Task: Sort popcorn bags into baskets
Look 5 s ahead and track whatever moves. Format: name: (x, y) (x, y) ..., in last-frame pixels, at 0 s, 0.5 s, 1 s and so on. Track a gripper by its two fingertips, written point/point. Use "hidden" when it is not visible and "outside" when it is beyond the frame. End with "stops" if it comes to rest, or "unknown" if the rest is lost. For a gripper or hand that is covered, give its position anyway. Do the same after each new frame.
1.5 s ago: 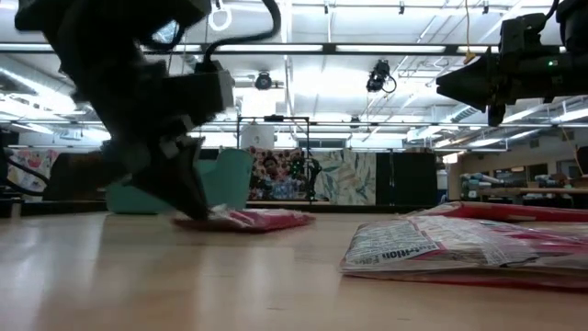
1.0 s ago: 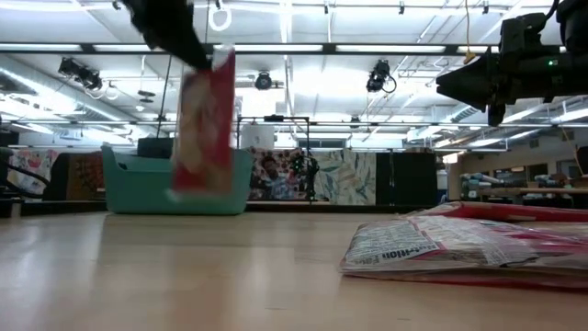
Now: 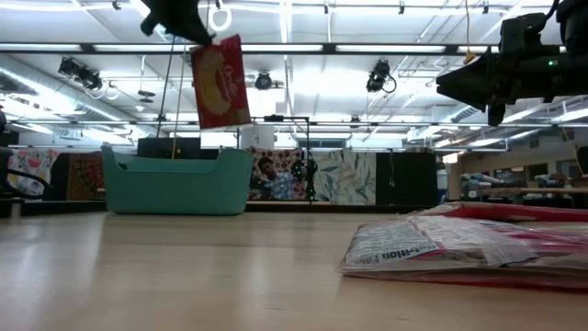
red popcorn bag: (220, 83) (213, 111) (205, 140) (192, 147) (181, 156) (176, 179) stops
red popcorn bag: (501, 214) (501, 214) (501, 214) (501, 214) (501, 214) (501, 214) (501, 214) (501, 214) (501, 214) (493, 212) (453, 198)
left gripper: (207, 45)/(211, 41) (192, 86)/(196, 83) (177, 128)/(181, 125) (157, 139)/(162, 137) (139, 142)/(145, 140) (145, 137)/(154, 137) (214, 128)/(220, 124) (272, 148)/(278, 143) (346, 180)/(354, 175) (386, 206)/(398, 199) (370, 181)/(379, 176)

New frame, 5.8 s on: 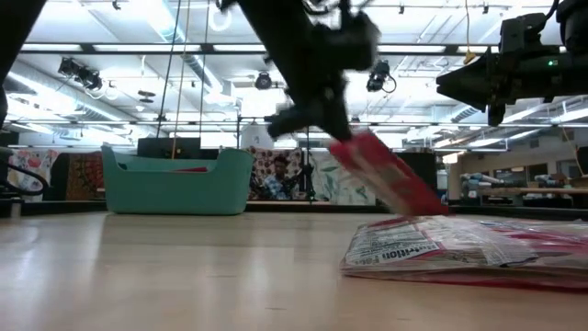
red popcorn bag: (390, 177) (312, 153) (235, 129) (203, 120) (214, 133) (189, 142) (177, 146) (182, 145) (180, 146) (165, 155) (193, 158)
left gripper: (344, 143)/(350, 138) (285, 120)/(291, 116) (227, 98)/(233, 95) (198, 92)/(203, 90) (191, 113)/(196, 110) (158, 128)/(163, 126) (149, 129)/(153, 127) (167, 123)/(171, 121) (174, 123)/(179, 121) (157, 142)/(161, 140) (200, 144)/(204, 141)

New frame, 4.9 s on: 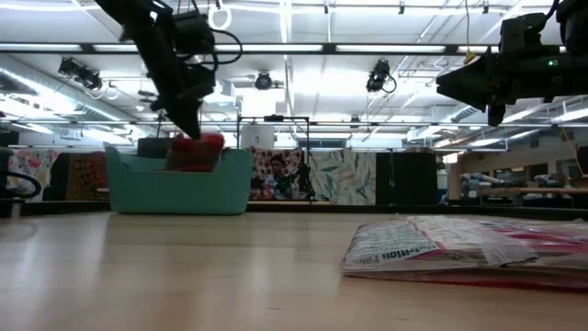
red popcorn bag: (193, 156) (195, 165) (193, 170) (188, 171) stops
red popcorn bag with nutrition label: (473, 251) (473, 251) (473, 251) (473, 251) (473, 251) (473, 251) (473, 251) (473, 251) (484, 255) (421, 223) (357, 191)
left gripper: (195, 141)/(199, 138) (220, 156)/(224, 154) (234, 154)/(239, 151) (242, 141)/(248, 136) (271, 139)/(277, 134) (315, 145)/(322, 139) (370, 206)/(383, 199) (390, 220)/(406, 207) (397, 231)/(409, 223) (365, 183)/(374, 177) (334, 135)/(339, 131)

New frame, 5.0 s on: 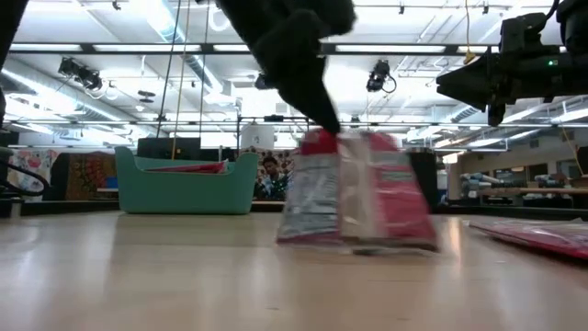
red popcorn bag with nutrition label: (357, 191) (269, 143) (198, 113) (159, 110) (168, 128) (187, 145) (192, 158) (193, 164) stops
red popcorn bag: (544, 238) (544, 238) (544, 238) (544, 238) (544, 238) (544, 238) (544, 238) (544, 238) (544, 238) (544, 238) (477, 232)
left gripper: (334, 135)/(339, 131) (265, 88)/(270, 84) (201, 64)/(206, 61) (163, 69)/(168, 67) (171, 97)/(176, 94) (203, 123)/(208, 121) (223, 130)/(231, 129) (280, 115)/(289, 109) (376, 132)/(389, 121) (478, 175)/(498, 163) (410, 181)/(428, 171)

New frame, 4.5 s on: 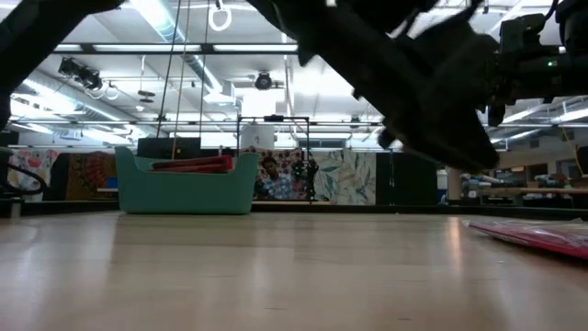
red popcorn bag: (544, 238) (477, 232) (410, 226) (343, 220) (348, 220) (349, 219) (343, 219) (337, 218) stops
left gripper: (478, 175)/(498, 163) (410, 181)/(428, 171) (342, 186)/(358, 179) (274, 192)/(288, 187) (279, 212)/(290, 203) (283, 212)/(292, 203) (286, 182)/(293, 176) (288, 153)/(294, 149) (281, 167)/(288, 163) (277, 186)/(285, 181) (278, 201)/(286, 194)

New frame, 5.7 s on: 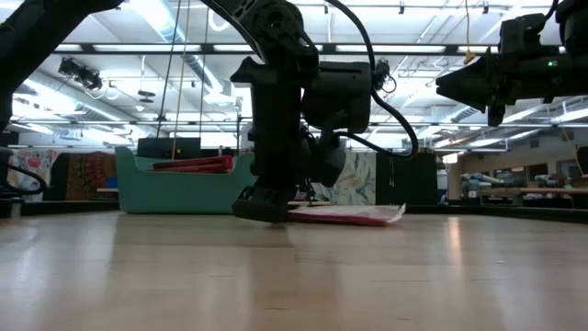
red popcorn bag: (338, 215) (313, 171) (289, 127) (258, 131) (227, 146) (201, 158) stops
left gripper: (278, 221)/(287, 212) (264, 166)/(271, 160) (249, 111)/(255, 107) (221, 117)/(227, 114) (190, 138)/(195, 135) (169, 148)/(174, 145) (190, 118)/(193, 113) (211, 88)/(211, 80) (205, 72)/(204, 67) (177, 37)/(176, 32) (138, 4)/(141, 0)

